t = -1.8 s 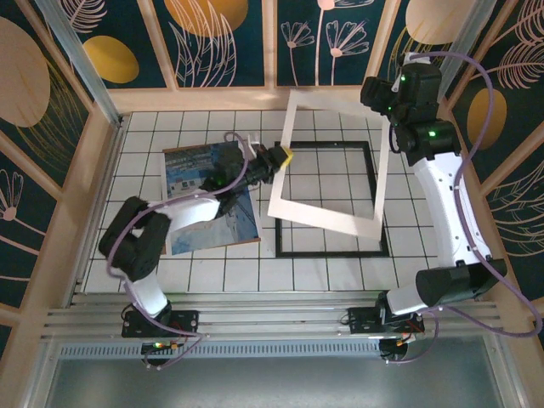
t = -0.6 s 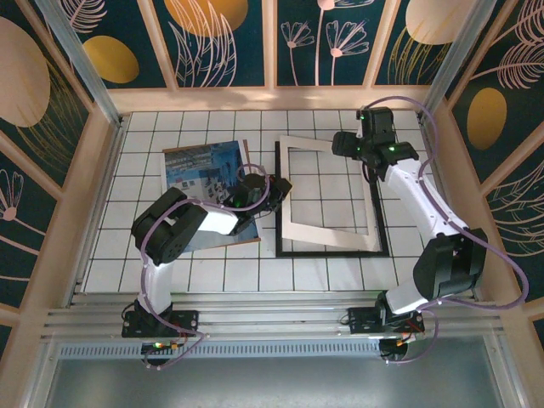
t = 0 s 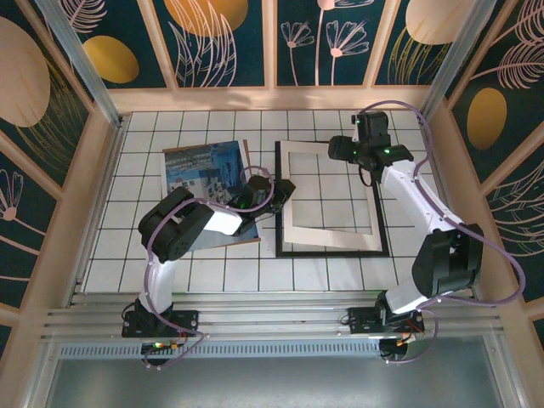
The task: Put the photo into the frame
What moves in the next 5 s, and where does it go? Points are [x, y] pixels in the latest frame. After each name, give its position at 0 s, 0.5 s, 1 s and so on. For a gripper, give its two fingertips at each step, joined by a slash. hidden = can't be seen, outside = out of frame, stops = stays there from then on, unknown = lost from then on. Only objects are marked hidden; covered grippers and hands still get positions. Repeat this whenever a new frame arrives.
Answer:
robot's left gripper: [292, 189]/[295, 185] [289, 194]/[299, 184] [286, 194]/[303, 186] [280, 196]/[299, 189] [247, 181]/[274, 176] [152, 195]/[175, 180] [159, 199]/[182, 186] [160, 199]/[182, 187] [158, 198]/[180, 185] [163, 199]/[184, 188] [166, 198]/[186, 187]
robot's right gripper: [335, 147]/[358, 149] [333, 149]/[356, 152] [333, 150]/[355, 152] [333, 151]/[355, 153] [325, 150]/[349, 151] [240, 192]/[260, 187] [240, 186]/[259, 184] [239, 188]/[258, 187] [239, 188]/[257, 187] stops

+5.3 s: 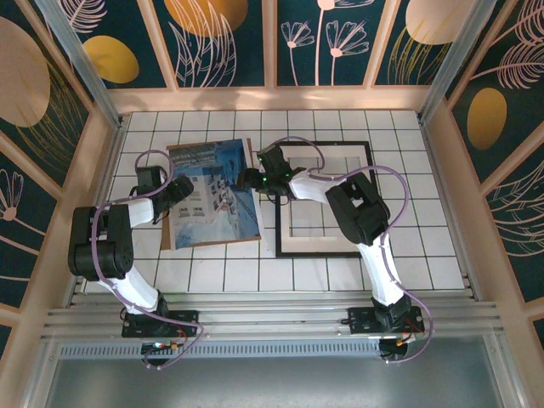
blue photo print: [213, 193] [219, 188] [225, 189] [225, 190] [225, 189] [225, 186] [225, 175] [223, 158] [225, 160] [231, 182] [236, 189]
robot's left gripper: [170, 198]/[188, 185] [180, 198]/[196, 185] [187, 197]/[201, 184] [189, 196]/[202, 183] [193, 192]/[202, 181] [192, 187]/[194, 184] [176, 127]/[177, 127] [187, 97]/[188, 97] [239, 151]/[240, 151] [254, 172]/[255, 172] [264, 181]/[265, 181]
robot's right gripper: [240, 182]/[255, 185] [239, 181]/[254, 185] [240, 181]/[256, 186] [238, 177]/[254, 182] [240, 181]/[257, 185] [246, 170]/[264, 172] [277, 140]/[299, 141] [302, 135]/[324, 138] [314, 139]/[328, 150] [290, 132]/[301, 146] [275, 141]/[288, 151]

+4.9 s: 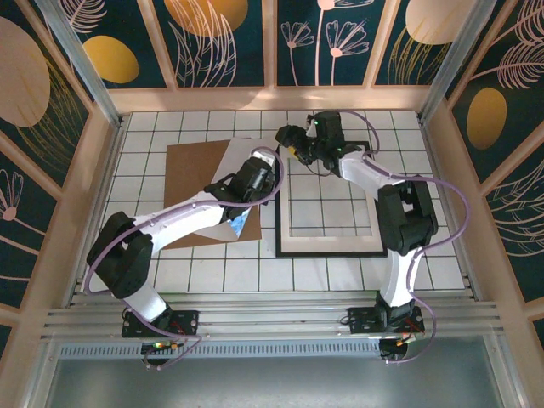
blue photo print: [235, 188] [239, 191] [239, 191] [254, 192] [299, 190] [317, 193] [322, 194] [325, 194] stops
robot's left gripper: [262, 180]/[263, 180] [267, 189]/[267, 190] [266, 190]/[270, 192] [266, 182]/[285, 190] [257, 168]/[281, 177] [252, 173]/[277, 182] [249, 172]/[274, 180] [246, 171]/[272, 179] stops
robot's right gripper: [276, 138]/[289, 149] [276, 149]/[284, 154] [280, 158]/[281, 159] [283, 157]/[283, 157] [335, 151]/[335, 151] [346, 155]/[347, 155] [346, 154]/[346, 154] [347, 151]/[347, 151] [349, 153]/[349, 153] [350, 157]/[351, 158] [351, 160]/[361, 164]

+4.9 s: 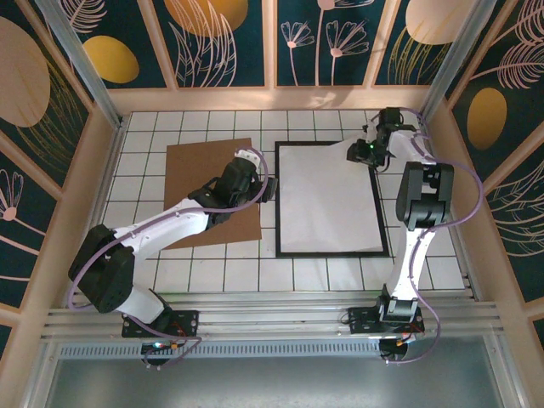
robot's left gripper: [244, 172]/[269, 179] [234, 176]/[261, 182] [171, 183]/[198, 174] [152, 193]/[175, 178] [156, 192]/[179, 180] [161, 193]/[182, 183] [166, 190]/[183, 181] [165, 191]/[183, 181] [165, 191]/[183, 181] [166, 191]/[183, 180] [166, 179]/[178, 166]
robot's right gripper: [349, 159]/[359, 161] [357, 157]/[371, 163] [283, 157]/[303, 156] [249, 188]/[269, 185] [233, 184]/[255, 181] [234, 184]/[255, 182] [236, 180]/[256, 180] [236, 178]/[256, 177] [238, 180]/[258, 179] [237, 182]/[256, 182] [240, 176]/[259, 180]

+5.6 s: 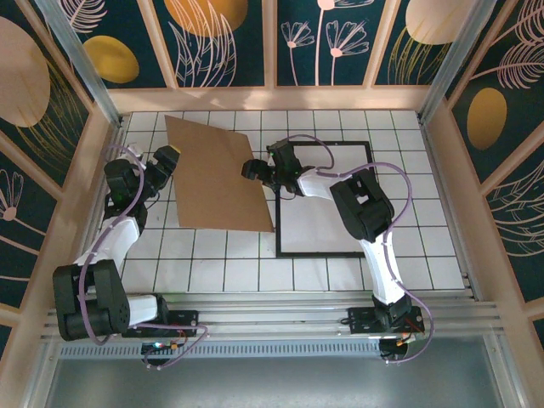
brown backing board: [216, 178] [215, 178] [212, 178] [212, 179] [212, 180] [215, 173] [232, 159] [251, 157] [275, 164] [309, 178] [337, 178]
robot's left gripper: [171, 164]/[178, 150] [170, 167]/[172, 150] [180, 172]/[181, 153] [177, 176]/[187, 158] [178, 177]/[185, 168] [179, 170]/[180, 170] [183, 151]/[183, 150] [205, 155]/[205, 155] [213, 164]/[212, 160] [208, 184]/[213, 172] [208, 181]/[214, 170]
robot's right gripper: [243, 172]/[259, 179] [245, 171]/[259, 178] [239, 175]/[251, 181] [238, 177]/[250, 182] [239, 178]/[251, 183] [250, 164]/[265, 168] [295, 140]/[310, 147] [294, 147]/[298, 152] [306, 149]/[306, 150] [350, 167]/[350, 167] [369, 160]/[370, 161]

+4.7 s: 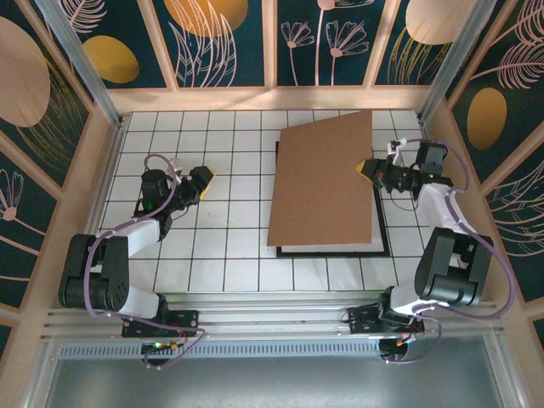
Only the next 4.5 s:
blue photo print: [328, 198] [328, 198] [328, 198] [328, 198] [328, 198] [318, 200] [294, 205] [280, 208] stops
brown backing board: [324, 184] [339, 177] [333, 183] [331, 183] [329, 184] [318, 187] [293, 195] [279, 201] [279, 204] [280, 206]
black picture frame: [329, 199] [329, 199] [329, 199] [329, 199] [329, 199] [319, 201] [294, 207] [280, 210] stops
robot's left gripper: [208, 183]/[214, 172] [207, 181]/[214, 170] [207, 182]/[214, 171] [207, 182]/[215, 171] [207, 182]/[215, 171] [208, 183]/[215, 171] [207, 185]/[215, 173] [205, 189]/[214, 177] [202, 192]/[213, 179] [200, 192]/[212, 179]
robot's right gripper: [357, 168]/[357, 168] [371, 160]/[371, 161] [363, 163]/[363, 164] [361, 164]/[361, 165] [360, 166]/[361, 166] [355, 168]/[355, 168] [325, 178]/[325, 179] [307, 180]/[310, 183] [306, 186]/[315, 191] [308, 187]/[321, 193]

